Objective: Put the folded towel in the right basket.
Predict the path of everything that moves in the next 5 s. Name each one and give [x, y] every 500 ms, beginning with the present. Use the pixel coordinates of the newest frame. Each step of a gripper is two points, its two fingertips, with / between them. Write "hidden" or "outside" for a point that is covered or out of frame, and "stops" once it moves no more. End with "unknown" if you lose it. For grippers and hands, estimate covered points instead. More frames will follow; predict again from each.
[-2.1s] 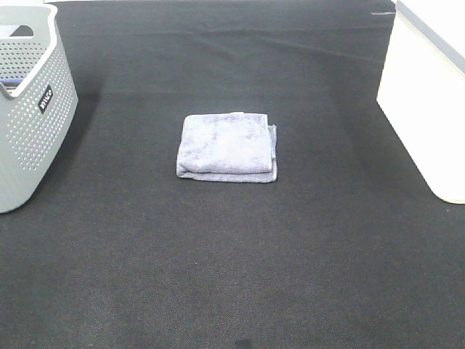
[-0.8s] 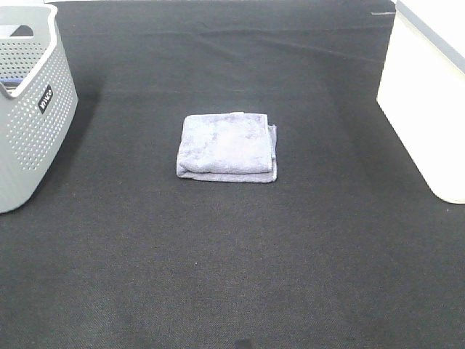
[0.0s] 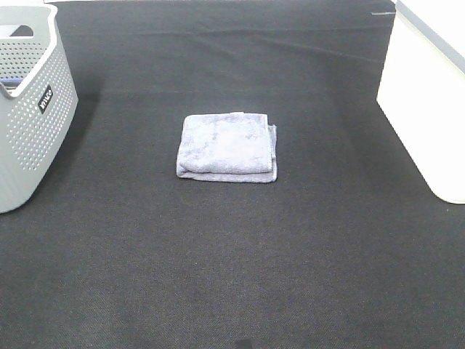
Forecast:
black robot gripper: outside outside outside outside outside outside outside outside outside [258, 123]/[290, 134] [255, 136]/[286, 149]

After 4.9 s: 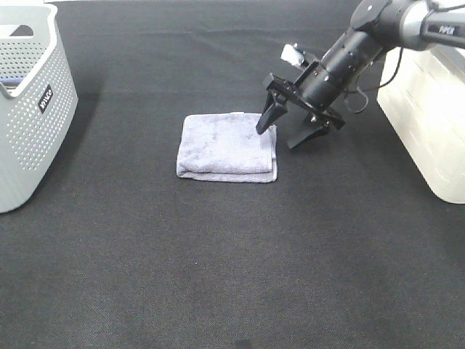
folded lavender towel: [227, 147] [227, 147] [226, 146] [245, 117] [295, 44] [373, 12] [458, 17] hidden hidden hidden hidden
black robot gripper: [259, 133]/[290, 148] [244, 144]/[276, 152] [250, 146]/[263, 148] [264, 100]/[269, 100] [299, 19]/[303, 20] outside outside outside outside [426, 16]/[450, 11] [428, 28]/[436, 27]

